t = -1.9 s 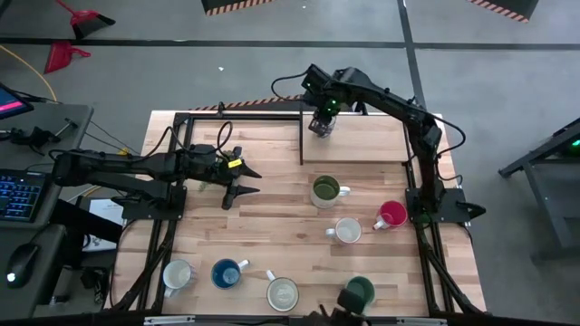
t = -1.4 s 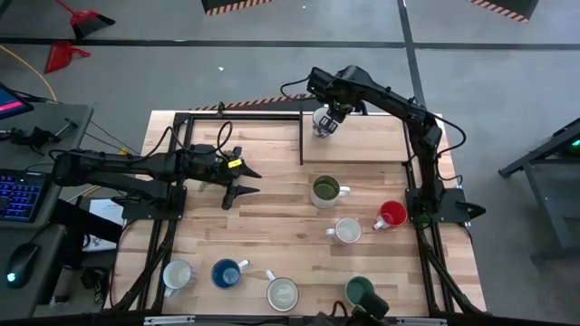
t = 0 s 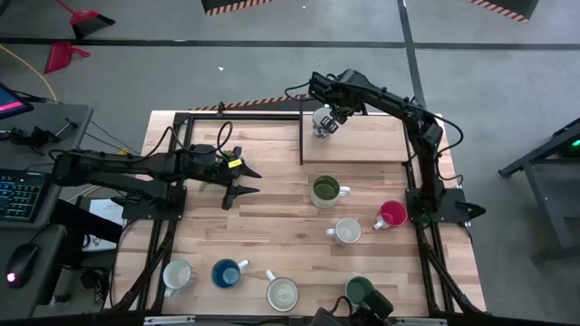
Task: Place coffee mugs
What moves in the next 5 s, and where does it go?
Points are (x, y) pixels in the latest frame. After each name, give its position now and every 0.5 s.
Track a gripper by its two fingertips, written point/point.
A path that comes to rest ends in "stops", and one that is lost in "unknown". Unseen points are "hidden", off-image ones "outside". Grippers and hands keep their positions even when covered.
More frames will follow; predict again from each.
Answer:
robot's left gripper: (262, 178)/(260, 190) (262, 178)/(260, 190) (262, 178)/(260, 190) (262, 178)/(260, 190) (262, 178)/(260, 190) (262, 178)/(260, 190) (262, 178)/(260, 190) (261, 179)/(260, 190) (261, 179)/(260, 190) (261, 179)/(259, 191) (256, 200)/(253, 211)
robot's right gripper: (344, 117)/(348, 112) (347, 122)/(351, 118) (342, 121)/(346, 117) (335, 120)/(339, 116) (332, 119)/(335, 114) (329, 119)/(333, 115) (327, 119)/(331, 115) (333, 124)/(336, 119) (333, 149)/(335, 143) (330, 167)/(330, 161) (343, 165)/(344, 158)

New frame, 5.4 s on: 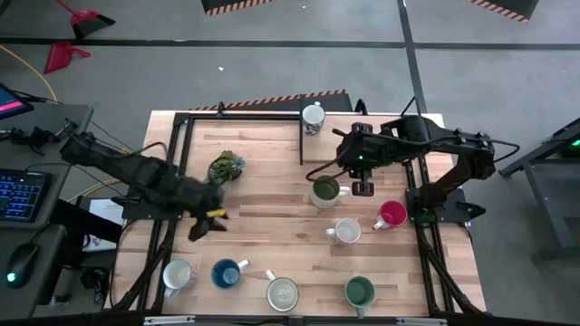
plain white mug: (179, 276) (179, 276) hidden hidden hidden hidden hidden hidden (184, 247) (211, 222) (257, 199)
robot's left gripper: (227, 219)/(226, 230) (198, 252)/(201, 263) (190, 267)/(196, 277) (185, 276)/(193, 285) (187, 277)/(195, 285) (188, 276)/(196, 285) (189, 282)/(190, 283) (187, 281)/(187, 282) (188, 258)/(189, 258) (219, 224)/(219, 224) (265, 204)/(265, 204)

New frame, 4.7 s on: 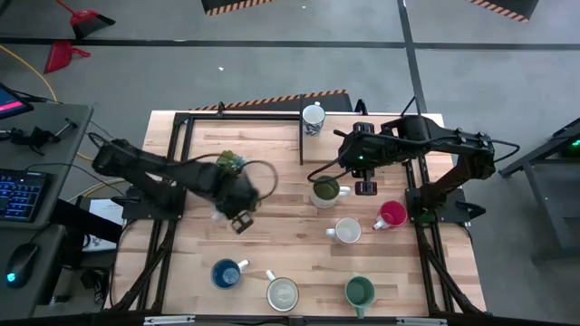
plain white mug: (228, 205) (270, 198) (288, 205) (293, 207) stops
robot's left gripper: (237, 210)/(237, 210) (278, 206)/(278, 206) (292, 216)/(292, 217) (295, 219)/(295, 220) (294, 218)/(295, 220) (294, 212)/(295, 220) (295, 206)/(297, 215) (283, 209)/(283, 219) (230, 198)/(230, 209) (223, 208)/(223, 218) (247, 222)/(246, 232)
robot's right gripper: (348, 168)/(348, 161) (350, 167)/(350, 159) (350, 164)/(350, 157) (349, 164)/(349, 157) (349, 164)/(349, 157) (349, 164)/(349, 157) (350, 164)/(350, 157) (351, 164)/(351, 157) (377, 158)/(378, 150) (392, 176)/(393, 169) (368, 207)/(367, 200)

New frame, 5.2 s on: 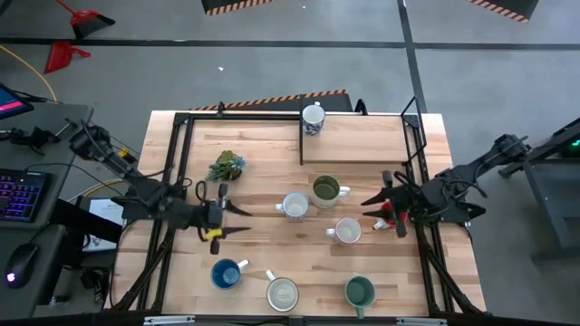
robot's left gripper: (253, 217)/(252, 228) (239, 218)/(237, 227) (229, 246)/(228, 253) (223, 262)/(223, 267) (224, 258)/(225, 263) (225, 263)/(225, 267) (228, 253)/(228, 258) (224, 249)/(225, 256) (227, 252)/(228, 259) stops

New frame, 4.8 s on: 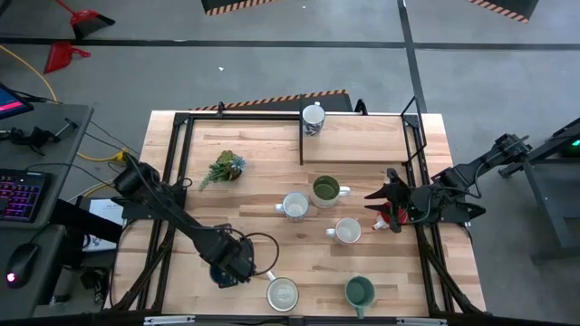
mug with blue interior: (225, 272) (230, 268) (237, 237) (249, 199) (258, 173) (263, 166) (267, 159) (272, 167) (274, 175) (275, 178) (277, 181)
robot's left gripper: (228, 254)/(229, 260) (231, 253)/(231, 253) (236, 227)/(236, 227) (245, 192)/(245, 192) (260, 157)/(260, 158) (263, 154)/(263, 154) (264, 151)/(264, 151) (269, 159)/(269, 160) (270, 168)/(270, 168) (272, 169)/(272, 169) (273, 173)/(273, 173)

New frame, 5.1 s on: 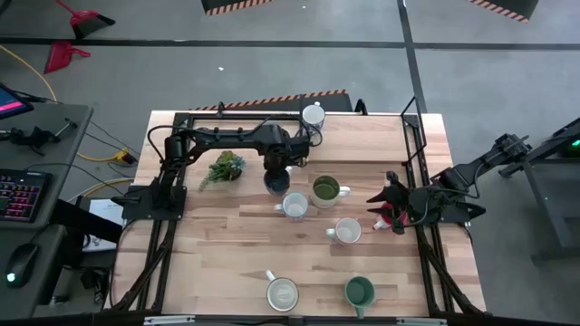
robot's left gripper: (274, 173)/(274, 174) (275, 176)/(276, 178) (274, 175)/(275, 178) (271, 171)/(272, 177) (270, 163)/(272, 169) (246, 174)/(246, 181) (219, 205)/(219, 212) (237, 233)/(234, 240) (240, 242)/(238, 249) stops
robot's right gripper: (367, 210)/(367, 203) (368, 211)/(367, 205) (368, 211)/(367, 205) (368, 212)/(368, 206) (368, 212)/(367, 206) (367, 210)/(366, 204) (364, 207)/(365, 200) (358, 201)/(359, 195) (334, 215)/(334, 208) (306, 234)/(305, 226) (289, 265)/(287, 258)

